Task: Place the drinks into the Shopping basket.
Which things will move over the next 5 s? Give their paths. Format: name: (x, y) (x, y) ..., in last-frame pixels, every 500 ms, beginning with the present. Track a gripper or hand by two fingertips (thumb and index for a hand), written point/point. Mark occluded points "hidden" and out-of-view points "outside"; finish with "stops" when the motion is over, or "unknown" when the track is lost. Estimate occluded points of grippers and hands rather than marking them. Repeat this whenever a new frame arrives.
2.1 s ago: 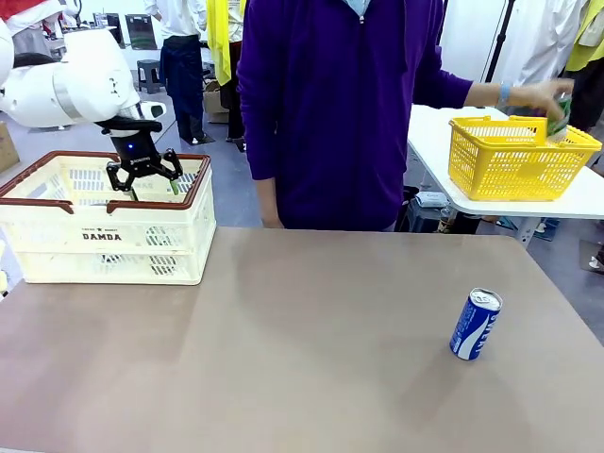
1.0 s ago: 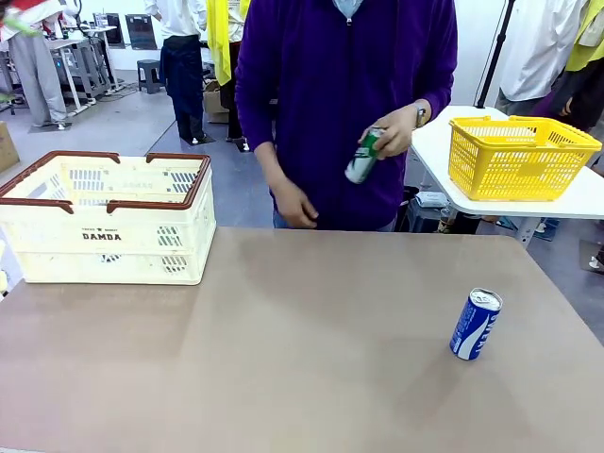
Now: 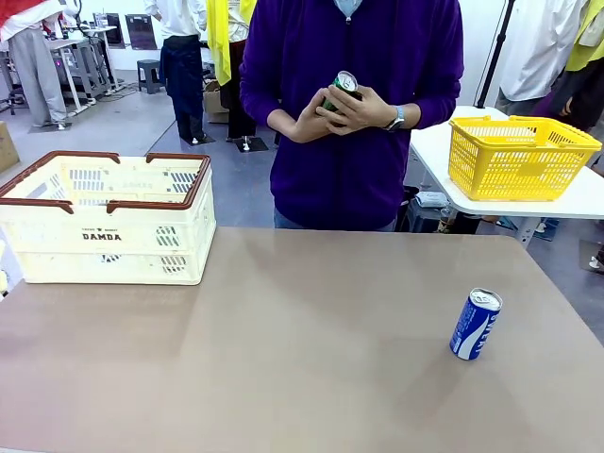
blue Pocari Sweat can: (476, 324) (476, 324) (476, 324) (476, 324) (476, 324) (476, 324) (476, 324) (477, 322) (482, 312) (488, 303) (493, 285)
green soda can: (336, 98) (338, 98) (340, 97) (341, 97) (341, 97) (341, 97) (341, 98) (340, 102) (340, 117) (341, 131) (338, 158)
hand on the left: (325, 90)/(343, 115) (327, 88)/(344, 116) (330, 87)/(345, 117) (329, 87)/(345, 118) (328, 87)/(345, 120) (327, 88)/(345, 121) (327, 88)/(344, 121) (326, 92)/(345, 125) (330, 106)/(350, 135) (333, 120)/(356, 145) (336, 145)/(352, 171)
hand on the right: (355, 89)/(329, 87) (356, 89)/(328, 92) (357, 90)/(327, 97) (357, 89)/(326, 98) (358, 88)/(325, 98) (359, 88)/(324, 97) (359, 88)/(323, 98) (358, 98)/(325, 108) (357, 143)/(340, 154) (355, 189)/(355, 200) (367, 222)/(374, 231)
robot's right gripper: outside outside (599, 231)/(584, 183) (559, 243)/(511, 229) (562, 243)/(515, 228) (520, 283)/(473, 275) (505, 309)/(455, 301) (513, 322)/(463, 315) (499, 327)/(468, 323) (500, 325)/(469, 321) (523, 249)/(489, 243)

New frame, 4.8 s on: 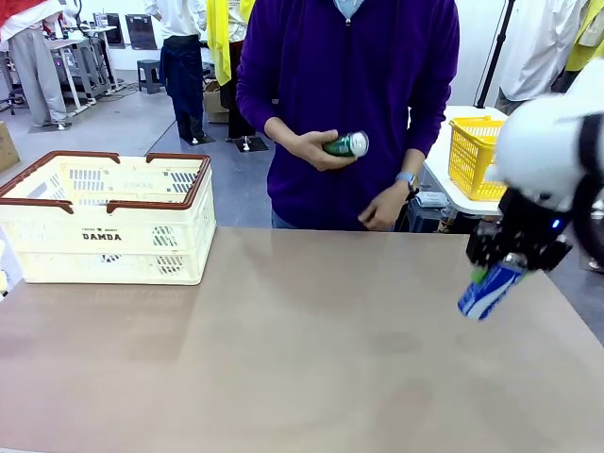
blue Pocari Sweat can: (492, 287) (495, 282) (446, 261) (454, 254) (575, 314) (598, 317) (512, 288) (414, 280) (321, 288) (273, 299) (262, 305)
green soda can: (341, 145) (334, 176) (324, 220) (322, 266) (322, 276) stops
hand on the left: (337, 133)/(357, 159) (336, 163)/(345, 191) (332, 208)/(326, 234) (328, 254)/(324, 276) (330, 264)/(319, 284) (329, 257)/(311, 273) (284, 239)/(273, 251) (259, 229)/(252, 241) (254, 228)/(247, 240) outside outside
hand on the right: (360, 218)/(367, 226) (377, 227)/(384, 237) (383, 230)/(389, 241) (384, 229)/(390, 241) (384, 229)/(390, 241) (382, 229)/(388, 241) (375, 229)/(382, 241) (372, 230)/(379, 241) (372, 232)/(379, 242) (372, 231)/(379, 242) (369, 216)/(376, 226)
robot's right gripper: (511, 281)/(479, 277) (516, 271)/(483, 266) (474, 255)/(443, 252) (417, 252)/(386, 252) outside outside (521, 281)/(485, 276) (478, 270)/(445, 266) (330, 270)/(300, 269) (282, 298)/(253, 301) (277, 298)/(248, 300)

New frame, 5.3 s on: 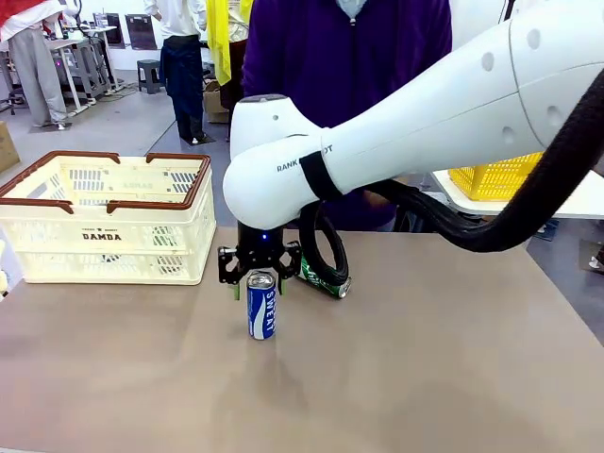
hand on the left: outside (298, 227)/(291, 237) (293, 227)/(285, 236) (281, 227)/(273, 237) (273, 227)/(266, 237) (269, 227)/(263, 238) (271, 227)/(264, 238) (275, 227)/(268, 239) outside outside outside
hand on the right: (364, 195)/(371, 205) outside outside outside outside (352, 121)/(357, 140) (365, 157)/(370, 173) (386, 218)/(393, 229) (391, 230)/(398, 240) stops
robot's left gripper: outside outside outside outside outside outside (148, 166)/(96, 201) (277, 281)/(221, 280) (282, 281)/(230, 279) (281, 272)/(233, 273) (288, 289)/(242, 290)
robot's right gripper: (279, 292)/(238, 295) (328, 218)/(277, 209) (524, 192)/(500, 140) (577, 247)/(590, 197) (580, 246)/(594, 196) stops

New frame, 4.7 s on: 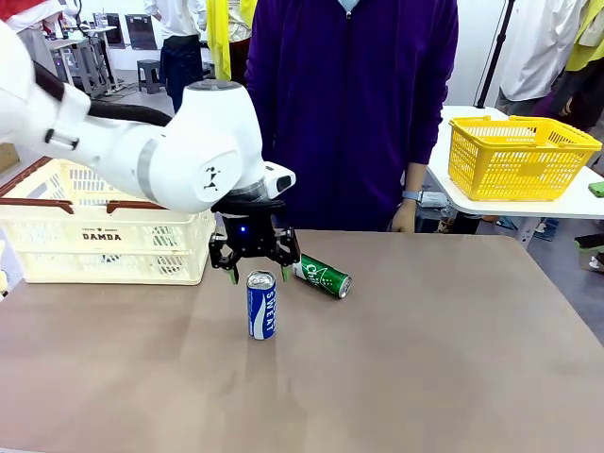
blue Pocari Sweat can: (261, 305) (261, 305) (261, 305) (263, 306) (261, 285) (202, 172) (175, 160) (147, 149) (120, 138) (124, 176) (128, 215)
robot's left gripper: (284, 277)/(238, 279) (287, 296)/(241, 297) (287, 303)/(242, 302) (279, 303)/(250, 302) (275, 280)/(247, 279) (216, 168)/(185, 167) (223, 177)/(192, 176) (174, 118)/(146, 120) (130, 133)/(105, 136) (133, 191)/(109, 193) (137, 214)/(113, 215)

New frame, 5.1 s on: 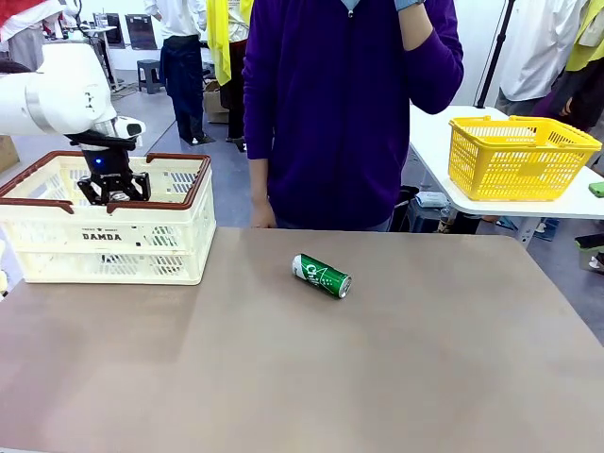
hand on the left: (276, 226)/(268, 237) (277, 226)/(269, 237) (278, 227)/(271, 238) (281, 228)/(275, 239) (285, 229)/(279, 239) (288, 229)/(281, 240) (283, 229)/(277, 239) (278, 229)/(272, 239) stops
hand on the right: outside (369, 3)/(364, 8) (397, 229)/(404, 237) (397, 230)/(404, 240) (400, 231)/(407, 241) (402, 232)/(408, 242) (396, 232)/(403, 242) (390, 231)/(398, 242) (386, 231)/(393, 242) stops
robot's left gripper: (137, 216)/(113, 217) (141, 215)/(110, 216) (142, 188)/(102, 190) (137, 124)/(107, 144) (5, 122)/(34, 162) outside/(21, 173) outside/(24, 169) (93, 117)/(104, 151) (274, 189)/(242, 195) (345, 239)/(307, 238) (343, 239)/(304, 238)

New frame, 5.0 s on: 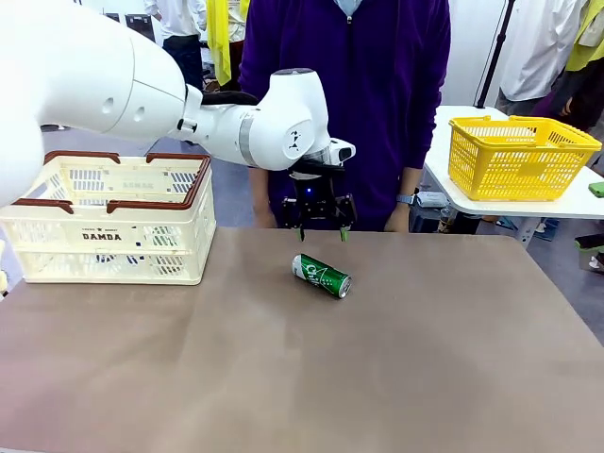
robot's left gripper: (343, 239)/(304, 238) (345, 240)/(307, 239) (337, 266)/(316, 247) (313, 270)/(325, 246) (313, 272)/(330, 249) (306, 278)/(326, 256) (301, 288)/(324, 267) (309, 289)/(330, 268) (309, 289)/(330, 269) (316, 283)/(329, 270) (315, 283)/(328, 270)

